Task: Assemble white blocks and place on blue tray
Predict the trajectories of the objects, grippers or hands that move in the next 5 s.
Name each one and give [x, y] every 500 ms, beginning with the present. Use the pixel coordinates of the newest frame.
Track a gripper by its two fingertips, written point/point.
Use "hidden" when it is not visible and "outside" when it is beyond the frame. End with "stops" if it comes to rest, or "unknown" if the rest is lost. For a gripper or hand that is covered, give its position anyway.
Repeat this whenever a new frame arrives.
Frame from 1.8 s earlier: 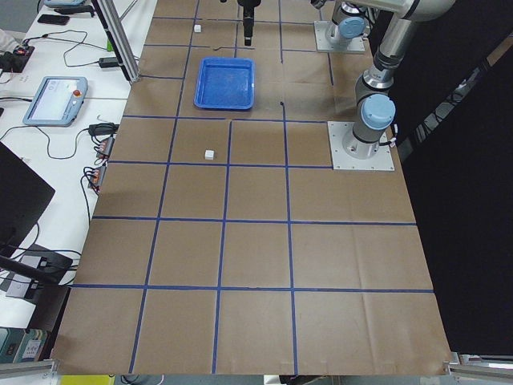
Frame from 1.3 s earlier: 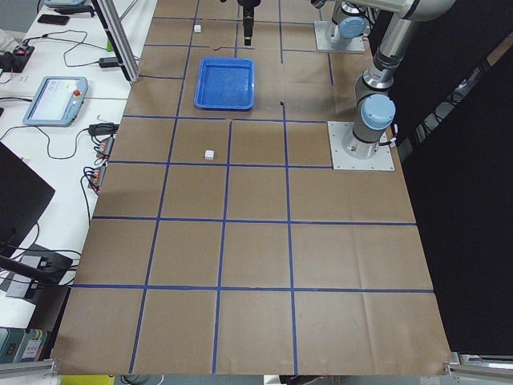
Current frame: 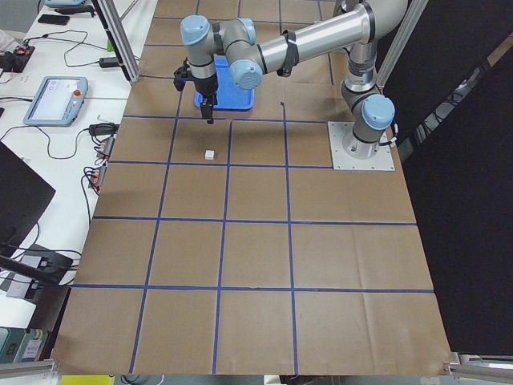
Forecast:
white block: [209, 155] [209, 155] [209, 155] [209, 154] [210, 144] [212, 114] [219, 97] [228, 85] [232, 84] stops
robot's left gripper: [211, 124]/[215, 107] [202, 159]/[207, 142] [206, 163]/[211, 147] [211, 161]/[215, 150] [208, 154]/[211, 147] [210, 115]/[215, 111] [223, 89]/[230, 87] [228, 87]/[235, 86] [230, 89]/[237, 89] [227, 87]/[239, 87] [223, 67]/[243, 66]
robot's right gripper: outside outside outside outside outside [202, 13]/[186, 12] [204, 23]/[189, 23] [207, 28]/[192, 28] [208, 30]/[195, 30] [204, 31]/[198, 31] [202, 24]/[196, 24]

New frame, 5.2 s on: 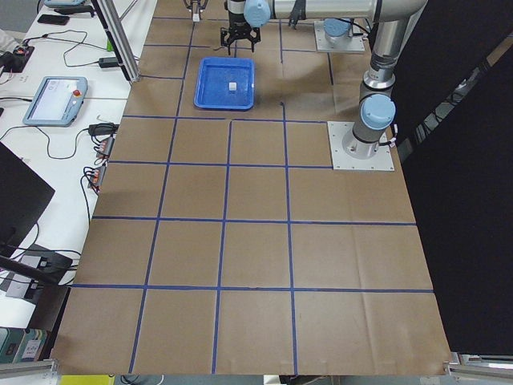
white block: [196, 17] [198, 24] [203, 34] [209, 50] [216, 63] [222, 70] [228, 76] [232, 80] stops
robot's left gripper: [228, 59]/[248, 57] [241, 50]/[260, 42] [243, 50]/[253, 36] [245, 49]/[250, 34] [245, 48]/[250, 33] [244, 48]/[249, 33] [243, 48]/[248, 33] [242, 48]/[247, 32] [240, 49]/[245, 34] stops
robot's right gripper: [202, 21]/[196, 21] [205, 26]/[199, 26] [209, 45]/[202, 45] [218, 63]/[211, 62] [230, 72]/[223, 71] [234, 78]/[228, 77] [237, 83]/[230, 82] stops

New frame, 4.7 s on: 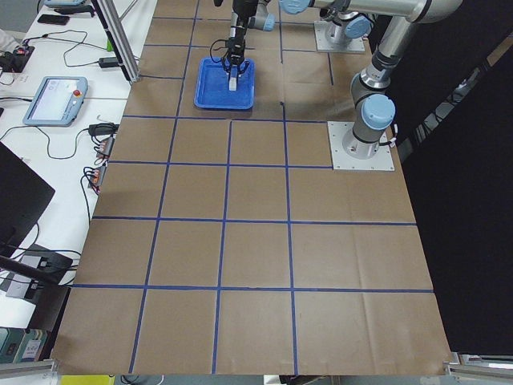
robot's right gripper: [238, 84]/[231, 83] [238, 85]/[231, 84] [238, 86]/[232, 85] [239, 86]/[232, 85] [238, 86]/[231, 85] [238, 86]/[232, 85] [239, 86]/[232, 85] [239, 86]/[231, 85] [239, 85]/[230, 84] [234, 77]/[217, 73] [232, 58]/[216, 54]

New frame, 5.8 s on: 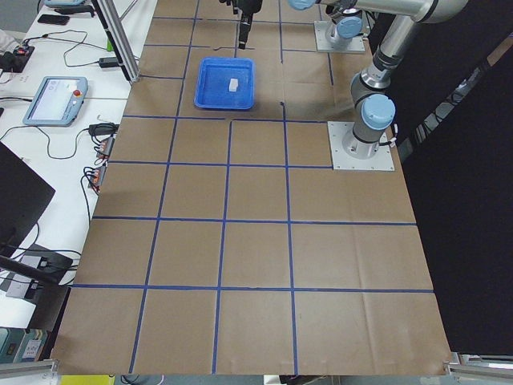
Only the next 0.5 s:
robot's right gripper: [237, 20]/[229, 13] [240, 0]/outside

